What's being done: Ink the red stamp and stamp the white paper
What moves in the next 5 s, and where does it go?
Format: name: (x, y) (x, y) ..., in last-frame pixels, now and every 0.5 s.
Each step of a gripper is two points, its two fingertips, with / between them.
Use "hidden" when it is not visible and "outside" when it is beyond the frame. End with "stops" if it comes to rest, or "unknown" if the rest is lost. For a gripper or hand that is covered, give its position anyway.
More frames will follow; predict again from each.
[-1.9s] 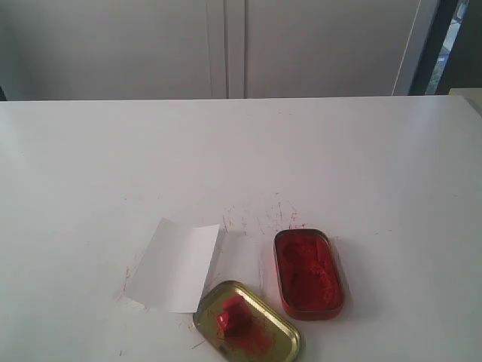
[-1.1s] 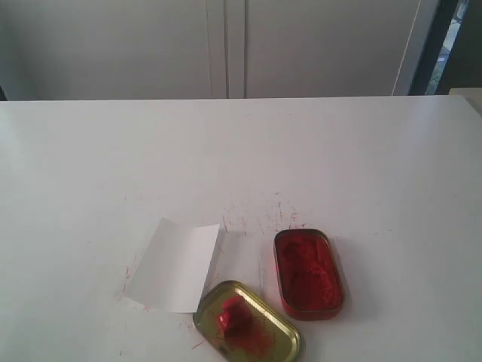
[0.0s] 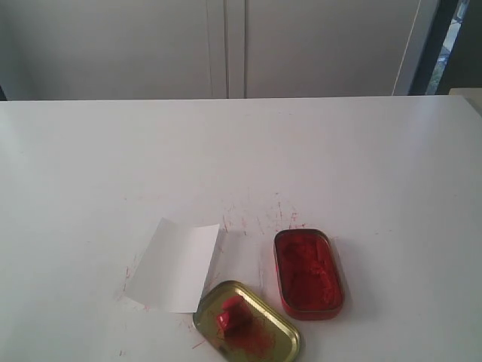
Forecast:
robot's right gripper: outside outside outside (479, 197)/(479, 197) (402, 194)/(402, 194) (306, 207)/(306, 207) (247, 267)/(247, 267) (232, 280)/(232, 280) (230, 297)/(228, 286) (236, 308)/(229, 286) (237, 319)/(231, 298)

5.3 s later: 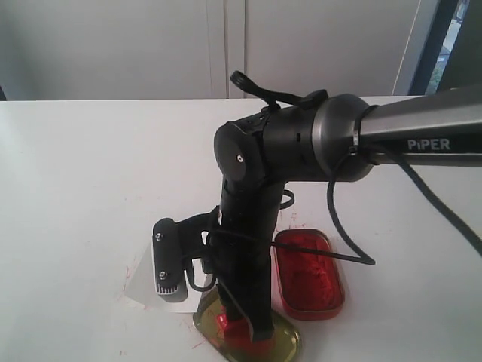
red stamp: (234, 316) (234, 316) (233, 316) (232, 308) (230, 293) (229, 281) (238, 269) (265, 247) (293, 236) (300, 240) (306, 243)
robot's right gripper: (235, 323)/(229, 301) (238, 334)/(232, 312) (235, 328)/(232, 317) (235, 326)/(232, 315) (231, 298)/(229, 286) (230, 293)/(229, 281) (237, 279)/(240, 267) (260, 249)/(264, 239) (286, 238)/(292, 230) (299, 247)/(307, 241) (302, 247)/(311, 243)

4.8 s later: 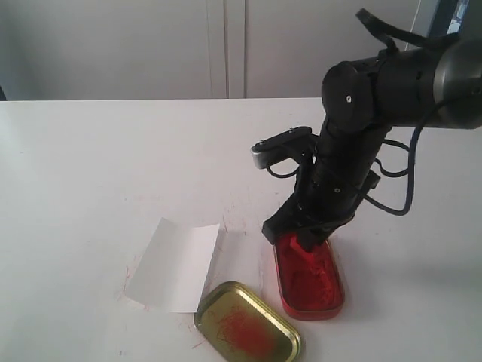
red stamp: (304, 242) (307, 249) (310, 259) (307, 272) (312, 285) (312, 285) (311, 285) (311, 285) (312, 285) (319, 275) (316, 269)
red ink pad tin: (308, 274) (308, 274) (308, 274) (308, 274) (308, 274) (308, 274) (308, 274) (308, 274) (309, 274) (316, 268) (313, 261)
robot's right gripper: (301, 251)/(309, 246) (298, 246)/(308, 242) (305, 266)/(314, 262) (299, 277)/(309, 275) (305, 290)/(315, 288) (309, 298)/(318, 295) (308, 301)/(318, 298) (308, 301)/(317, 299) (308, 293)/(317, 290) (312, 277)/(321, 275) (308, 269)/(317, 267)

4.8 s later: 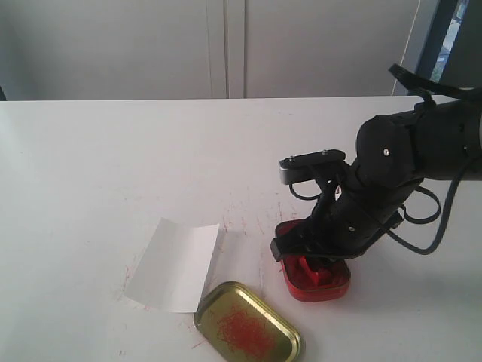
red stamp: (316, 268) (316, 272) (316, 272) (314, 259) (314, 256) (317, 267) (316, 267) (313, 267) (307, 260) (303, 253) (294, 232)
red ink pad tin: (313, 260) (313, 264) (313, 265) (311, 251) (312, 247) (316, 259) (315, 259) (311, 260) (306, 254) (301, 261) (301, 261)
robot's right gripper: (308, 269)/(317, 267) (308, 272)/(317, 269) (308, 274)/(317, 272) (306, 269)/(315, 268) (305, 245)/(314, 244) (307, 263)/(316, 262) (305, 262)/(314, 260) (303, 268)/(312, 267) (302, 269)/(311, 268) (296, 257)/(305, 256) (296, 241)/(305, 239)

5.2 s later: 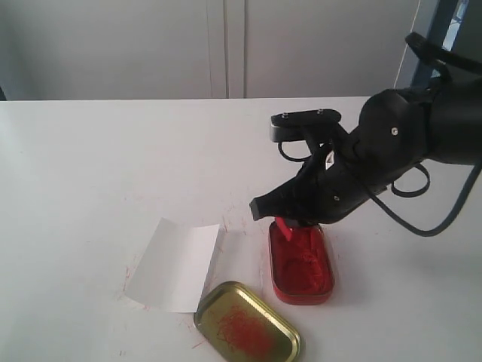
red stamp: (290, 223) (229, 211) (184, 235) (182, 253) (183, 254) (185, 258) (188, 262) (188, 262) (188, 262) (188, 262) (188, 258)
robot's right gripper: (284, 228)/(293, 226) (222, 212)/(231, 209) (178, 235)/(187, 231) (174, 257)/(181, 252) (178, 261)/(185, 255) (185, 275)/(192, 269) (185, 277)/(192, 271) (186, 278)/(193, 272) (186, 279)/(193, 272) (186, 278)/(193, 272) (184, 272)/(191, 266)

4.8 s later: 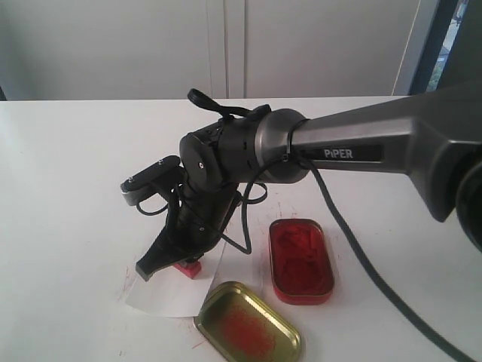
red stamp: (188, 262) (187, 252) (185, 246) (183, 244) (187, 249) (192, 256) (193, 252) (200, 230) (210, 190) (215, 172) (219, 167)
white paper: (177, 272) (174, 264) (171, 257) (169, 254) (173, 258) (178, 263) stops
robot's right gripper: (185, 275)/(192, 269) (183, 263)/(190, 257) (174, 244)/(181, 239) (178, 253)/(185, 246) (180, 256)/(186, 250) (183, 258)/(189, 252) (183, 251)/(189, 245) (189, 240)/(197, 235) (201, 193)/(208, 192) (209, 159)/(215, 161) (214, 164)/(217, 169)

